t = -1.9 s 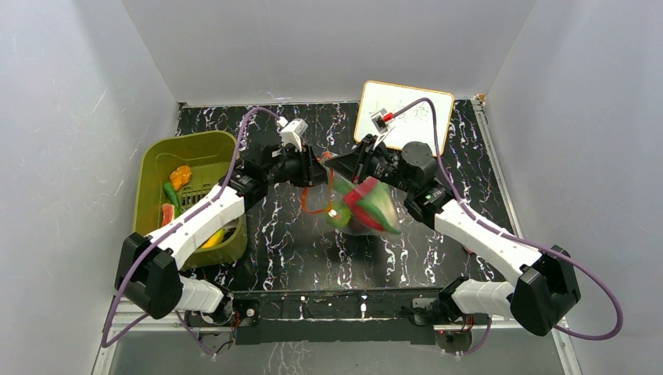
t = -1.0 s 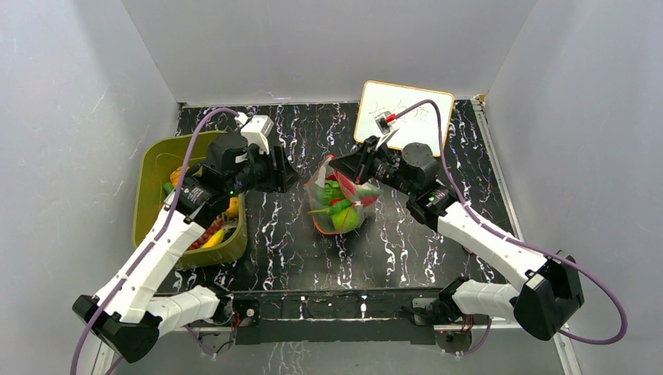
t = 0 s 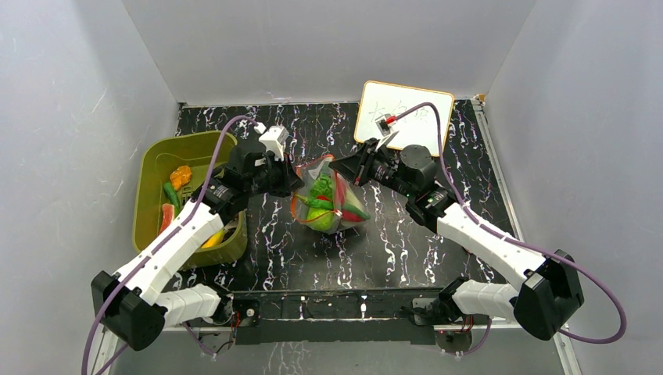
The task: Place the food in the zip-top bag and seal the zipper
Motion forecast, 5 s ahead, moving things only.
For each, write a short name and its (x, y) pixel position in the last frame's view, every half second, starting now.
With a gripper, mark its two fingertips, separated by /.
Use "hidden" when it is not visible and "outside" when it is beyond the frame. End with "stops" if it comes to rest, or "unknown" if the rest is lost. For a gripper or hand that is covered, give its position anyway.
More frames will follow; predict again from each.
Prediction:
clear zip-top bag of vegetables with red zipper: (327, 197) (324, 191) (337, 185) (329, 183) (327, 182) (326, 181) (325, 180) (329, 177) (334, 199) (336, 202) (337, 210)
robot's left gripper: (304, 183)/(304, 183) (308, 164)/(308, 164) (317, 165)/(317, 165) (316, 159)/(316, 159) (314, 156)/(314, 156) (312, 155)/(312, 155) (312, 154)/(312, 154) (298, 154)/(298, 154) (293, 159)/(293, 159) (300, 152)/(308, 159) (330, 167)/(330, 182)
robot's right gripper: (330, 163)/(330, 163) (352, 159)/(352, 159) (356, 150)/(356, 150) (351, 166)/(361, 163) (359, 204)/(369, 198) (357, 204)/(365, 197) (351, 212)/(358, 205) (362, 184)/(362, 184) (357, 191)/(357, 191) (351, 193)/(351, 193) (348, 193)/(348, 193)

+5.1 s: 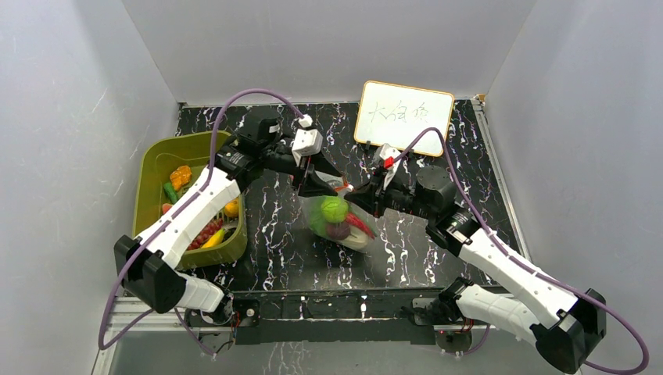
robot's left gripper: (342, 177)/(339, 192) (350, 184)/(346, 197) (348, 194)/(348, 194) (350, 193)/(350, 193) (348, 194)/(348, 194) (349, 194)/(349, 194) (349, 192)/(349, 192) (345, 191)/(345, 191) (342, 190)/(342, 191) (345, 191)/(344, 191) (340, 186)/(340, 186)

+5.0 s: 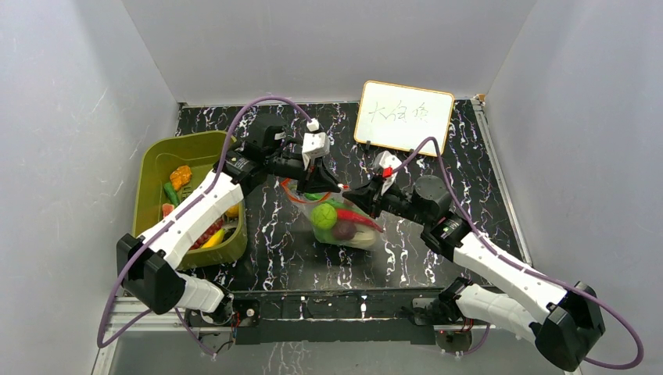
robot's right gripper: (343, 192)/(343, 192) (344, 192)/(344, 192) (344, 193)/(344, 193) (343, 194)/(345, 189) (338, 197)/(340, 190) (338, 197)/(338, 197) (346, 197)/(346, 197) (350, 195)/(351, 192) (342, 197)/(346, 190) (344, 191)/(344, 191) (354, 179)/(354, 179)

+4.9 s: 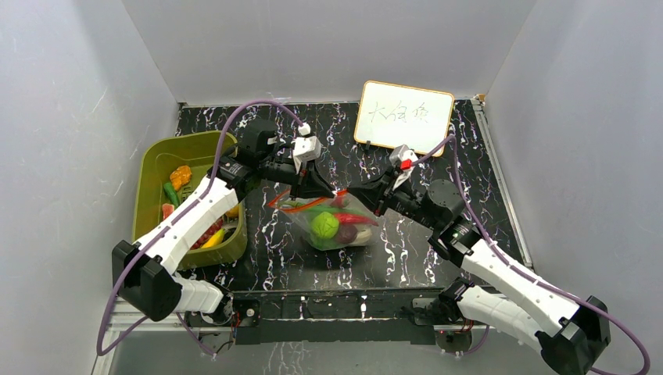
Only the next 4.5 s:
clear zip-top bag of vegetables with red zipper: (331, 218) (334, 212) (341, 206) (354, 200) (362, 200) (377, 215) (362, 215) (357, 210) (355, 200) (356, 199)
robot's left gripper: (334, 193)/(334, 193) (329, 191)/(329, 191) (323, 190)/(323, 190) (318, 190)/(318, 190) (315, 195)/(315, 195) (318, 210)/(318, 210) (309, 193)/(314, 197) (283, 163)/(308, 178) (266, 160)/(295, 163) (263, 150)/(291, 152)
robot's right gripper: (348, 186)/(348, 186) (361, 174)/(361, 174) (376, 163)/(376, 163) (394, 153)/(394, 153) (405, 154)/(405, 154) (416, 170)/(416, 170) (391, 164)/(391, 164) (371, 147)/(376, 147) (373, 147)/(399, 147) (390, 159)/(417, 158)

